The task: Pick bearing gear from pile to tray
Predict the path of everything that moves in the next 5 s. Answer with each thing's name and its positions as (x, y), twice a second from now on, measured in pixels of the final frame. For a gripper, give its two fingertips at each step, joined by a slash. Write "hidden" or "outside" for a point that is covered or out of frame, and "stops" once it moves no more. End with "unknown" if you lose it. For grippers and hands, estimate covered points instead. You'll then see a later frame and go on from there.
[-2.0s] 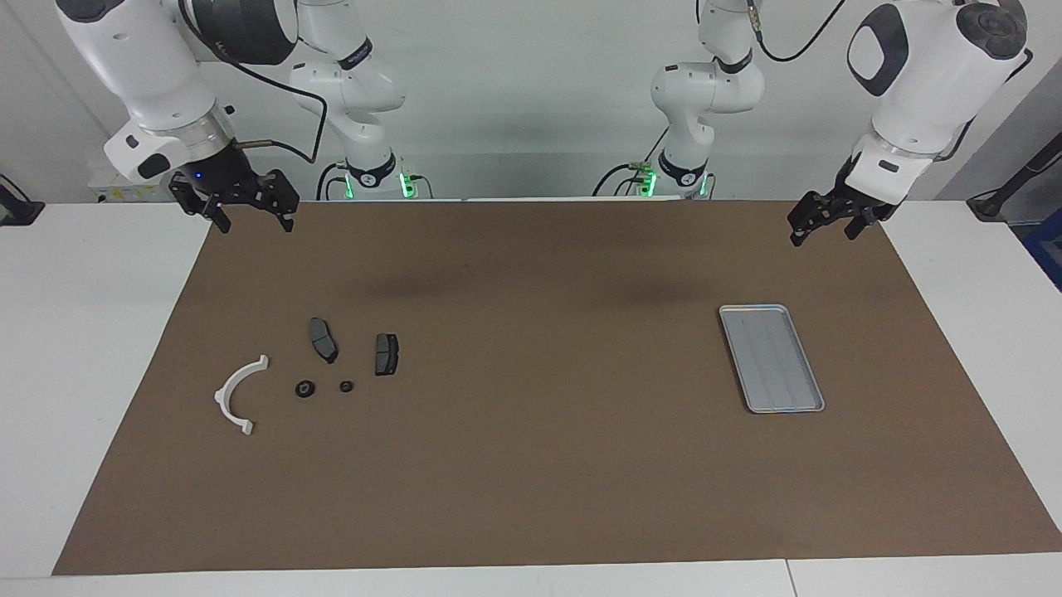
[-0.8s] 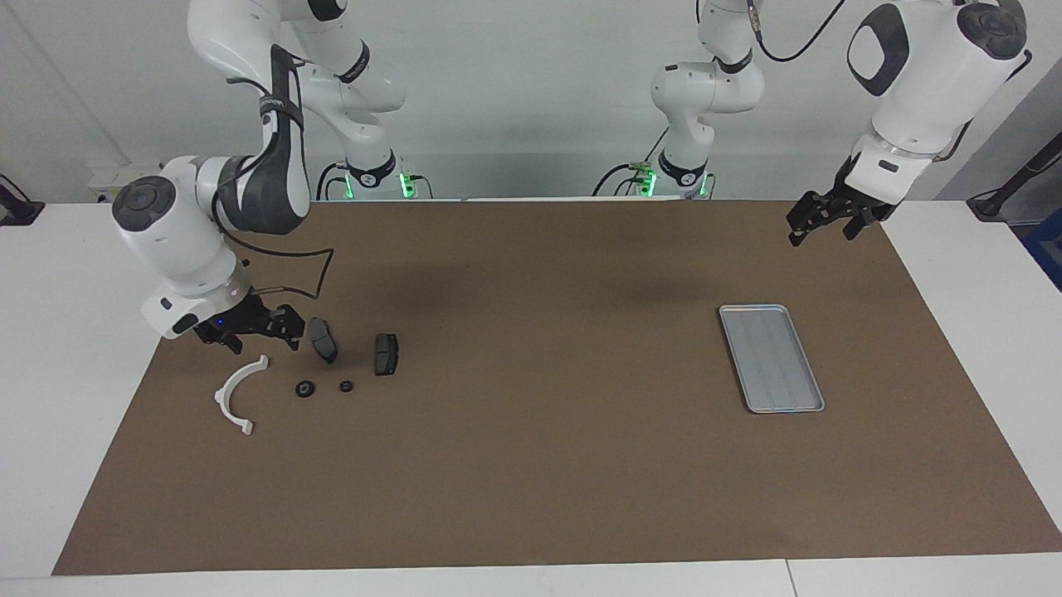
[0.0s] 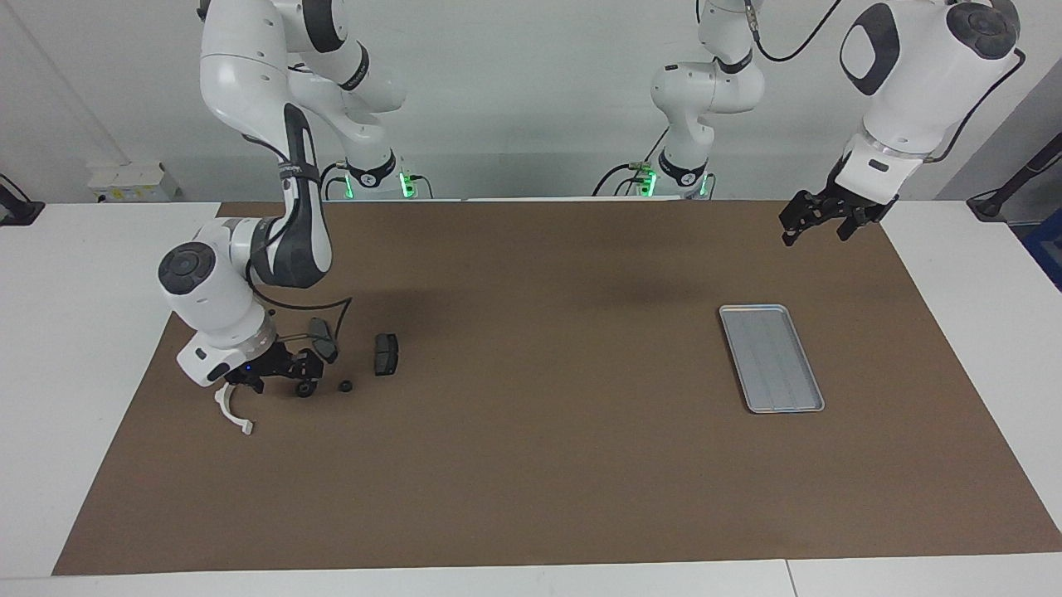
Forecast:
larger black bearing gear: (305, 388) (305, 388) (305, 387) (319, 375) (411, 336) (538, 318) (559, 340) (554, 347) stops
robot's left gripper: (791, 241)/(842, 236) (798, 242)/(848, 235) (800, 244)/(850, 237) (800, 244)/(850, 238) (800, 244)/(850, 238) (800, 244)/(850, 238) (799, 244)/(850, 238) (798, 244)/(848, 238) (798, 245)/(848, 239) (797, 245)/(847, 238) (737, 260)/(780, 243)
robot's right gripper: (265, 391)/(314, 387) (275, 393)/(323, 388) (284, 395)/(324, 391) (298, 379)/(317, 377) (408, 340)/(428, 341) (537, 322)/(555, 325) (550, 343)/(567, 346) (545, 353)/(562, 355) (537, 350)/(567, 355) (462, 349)/(512, 356) (310, 363)/(366, 360)

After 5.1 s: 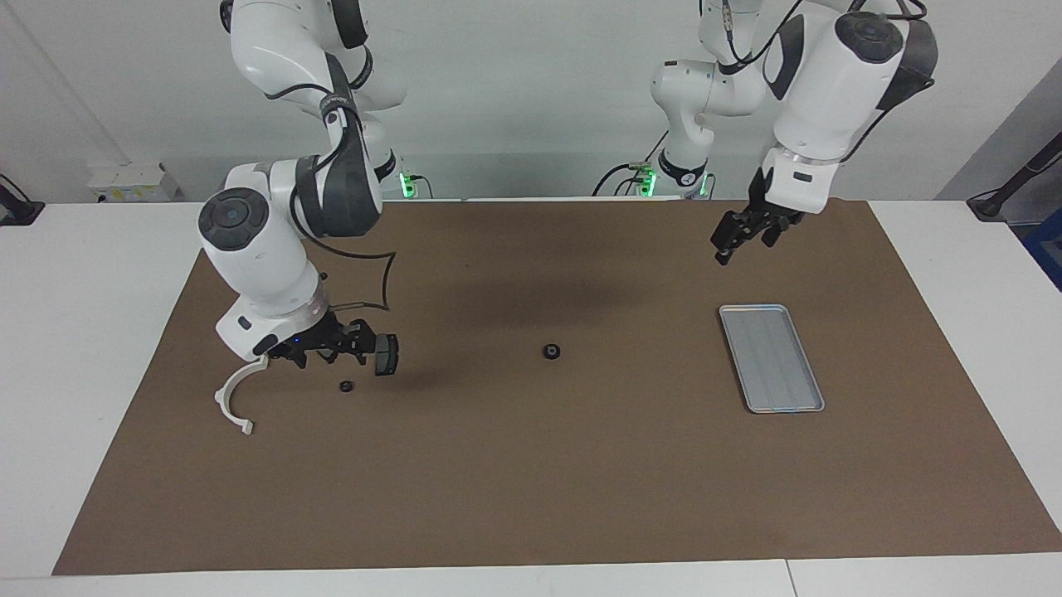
larger black bearing gear: (551, 352) (551, 352) (551, 352) (551, 352) hidden hidden (568, 345) (654, 327) (742, 319) (749, 322) (752, 323)
smaller black bearing gear: (345, 386) (345, 386) (345, 386) (345, 386) (345, 386) (345, 386) (348, 384) (383, 360) (452, 326) (550, 310) (566, 335)
robot's left gripper: (721, 262)/(763, 245) (596, 310)/(634, 289) (519, 364)/(555, 341) (524, 366)/(559, 343) (531, 367)/(565, 346) (542, 362)/(555, 354) (558, 355)/(571, 346) (654, 323)/(668, 316) (746, 325)/(761, 322) (742, 328)/(756, 325) (751, 329)/(764, 326)
robot's right gripper: (305, 363)/(360, 360) (298, 371)/(348, 370) (309, 376)/(358, 374) (314, 382)/(360, 381) (319, 385)/(362, 384) (322, 385)/(364, 383) (341, 388)/(363, 386) (340, 368)/(352, 368) (463, 319)/(476, 320) (554, 320)/(566, 322) (562, 338)/(573, 340)

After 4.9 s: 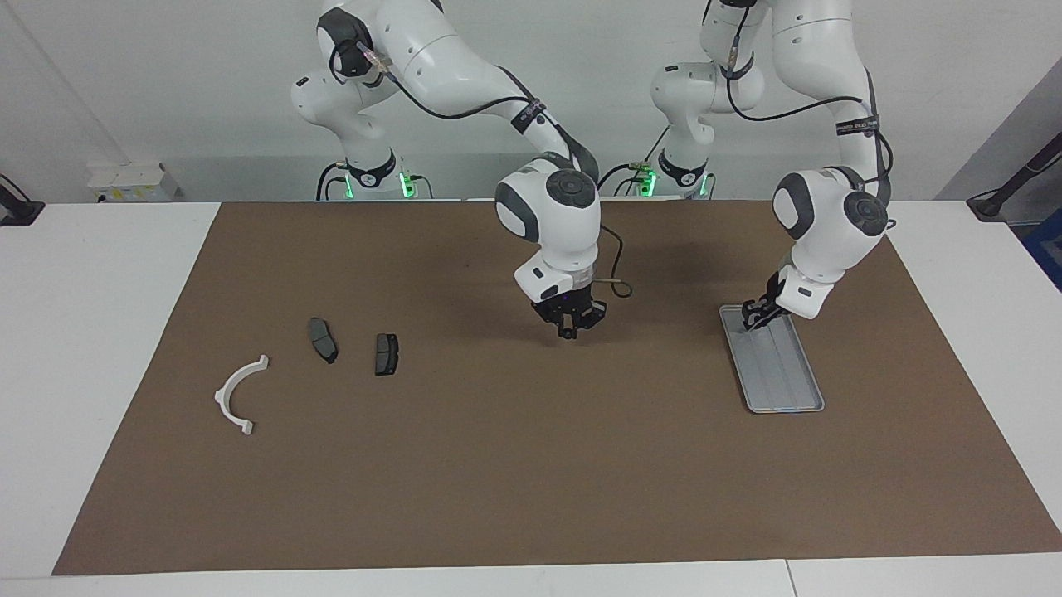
smaller black bearing gear: (568, 333) (560, 342) (556, 347) (556, 347) (556, 347) (556, 347) (556, 347) (556, 347) (556, 347) (568, 351) (640, 346)
robot's left gripper: (750, 329)/(764, 325) (748, 331)/(761, 327) (744, 335)/(779, 325) (688, 337)/(724, 321) (578, 333)/(614, 313) (549, 358)/(583, 335) (547, 359)/(581, 337) (546, 361)/(576, 341) (554, 356)/(562, 350) (570, 356)/(578, 349) (652, 350)/(660, 344)
robot's right gripper: (562, 336)/(574, 338) (554, 348)/(565, 350) (511, 336)/(550, 347) (297, 364)/(360, 358) (215, 249)/(282, 245) (236, 232)/(297, 233) (241, 240)/(301, 241) stops

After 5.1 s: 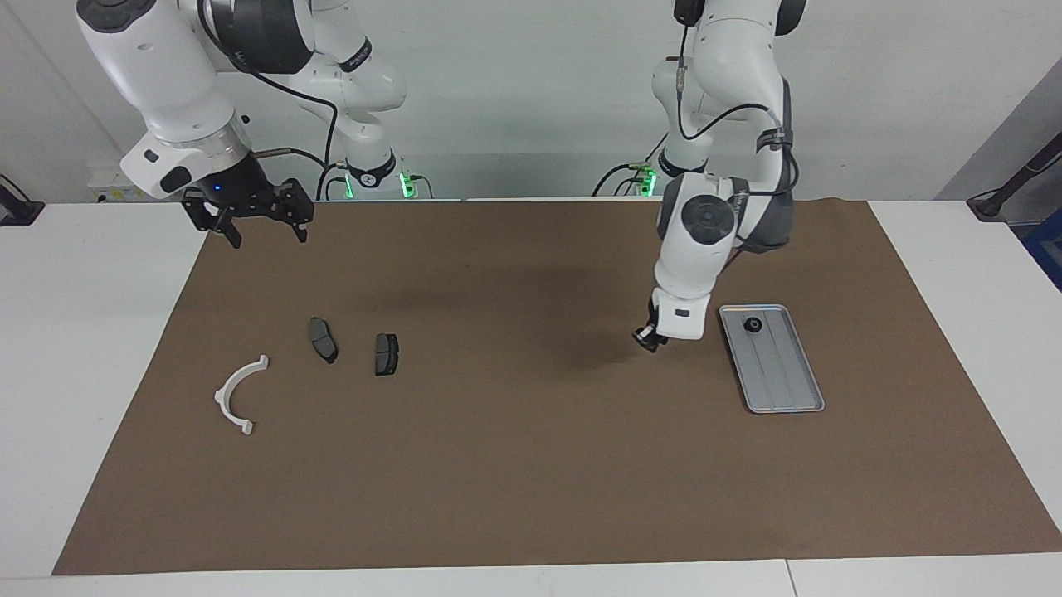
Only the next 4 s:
smaller black bearing gear: (649, 345) (742, 350) (773, 356) stops
robot's left gripper: (667, 350)/(676, 344) (770, 358)/(779, 354) (769, 367)/(779, 363) (772, 370)/(781, 367) (767, 371)/(781, 366) (775, 356)/(814, 341) (796, 284)/(837, 270) (810, 252)/(853, 241) (816, 258)/(861, 248)

